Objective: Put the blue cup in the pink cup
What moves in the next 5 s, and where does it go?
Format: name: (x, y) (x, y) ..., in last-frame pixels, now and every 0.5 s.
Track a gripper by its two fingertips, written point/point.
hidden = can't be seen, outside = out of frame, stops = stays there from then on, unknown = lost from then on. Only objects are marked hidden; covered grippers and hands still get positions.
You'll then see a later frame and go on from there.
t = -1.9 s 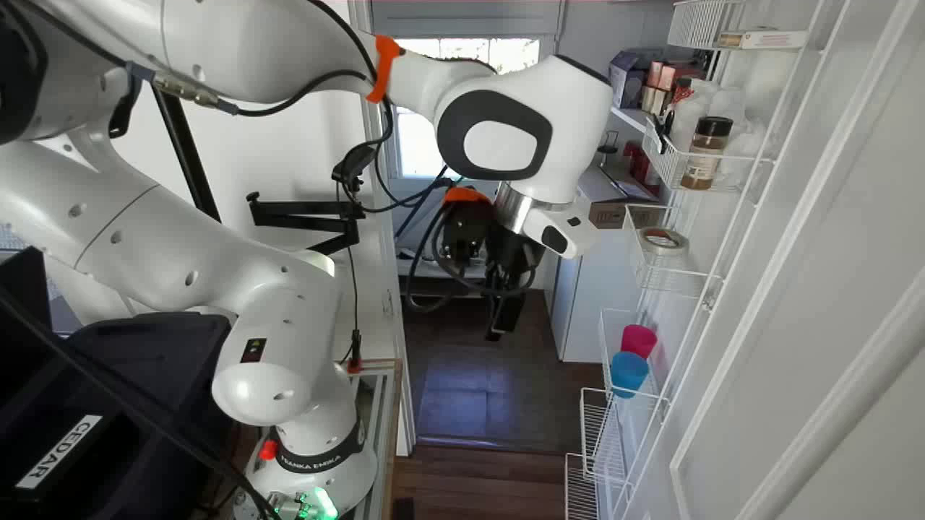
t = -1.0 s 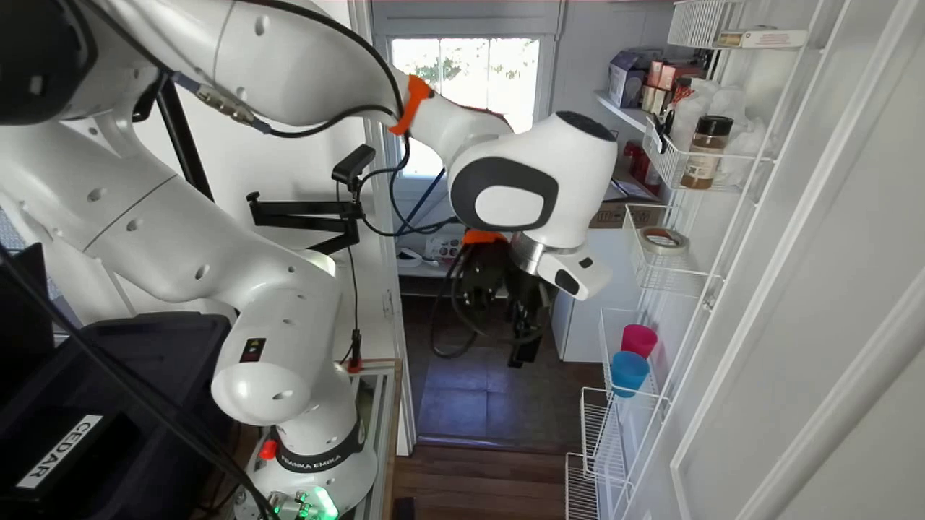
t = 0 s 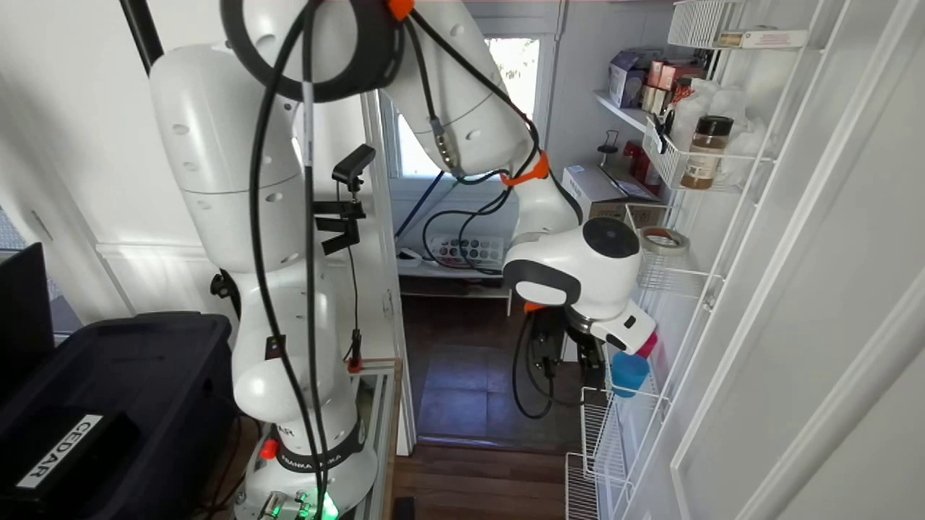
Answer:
gripper: (585, 380)/(576, 340) (588, 382)/(579, 342) (605, 386)/(593, 346) (622, 385)/(607, 347) (641, 395)/(626, 358) (649, 388)/(641, 365) (647, 396)/(640, 372) (647, 397)/(644, 387) (645, 399)/(641, 385) stops

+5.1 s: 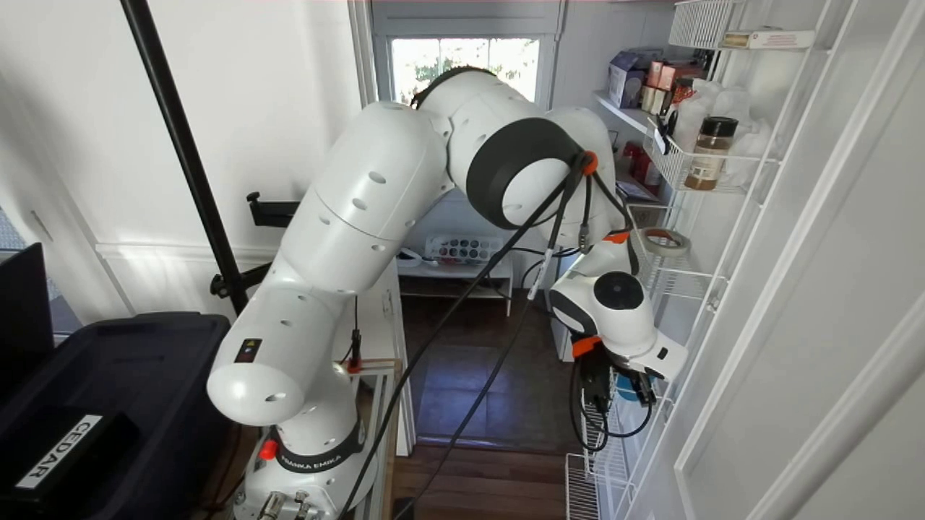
blue cup: (630, 378) (633, 378) (633, 378) (640, 365) (651, 346) (649, 333) hidden hidden hidden hidden hidden
gripper: (645, 401)/(637, 380) (649, 398)/(637, 371) (645, 387)/(642, 380) (650, 380)/(649, 378) (669, 345)/(668, 344) (665, 340)/(665, 338) (665, 333)/(664, 332) (650, 340)/(649, 338) (646, 344)/(645, 340) (648, 356)/(640, 331) (640, 366)/(629, 329)

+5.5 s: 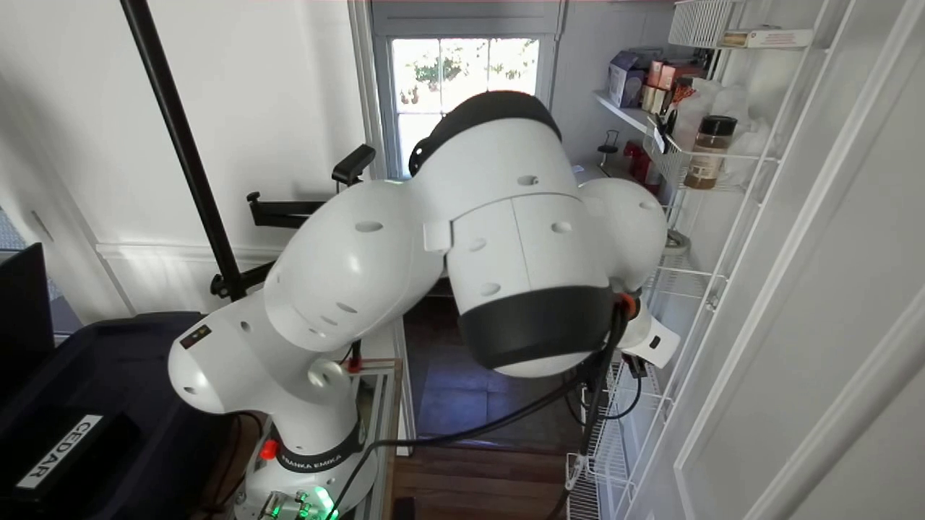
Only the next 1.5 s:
gripper: (636, 365)/(624, 326) (634, 362)/(620, 323) (628, 355)/(614, 314) (617, 352)/(604, 310)

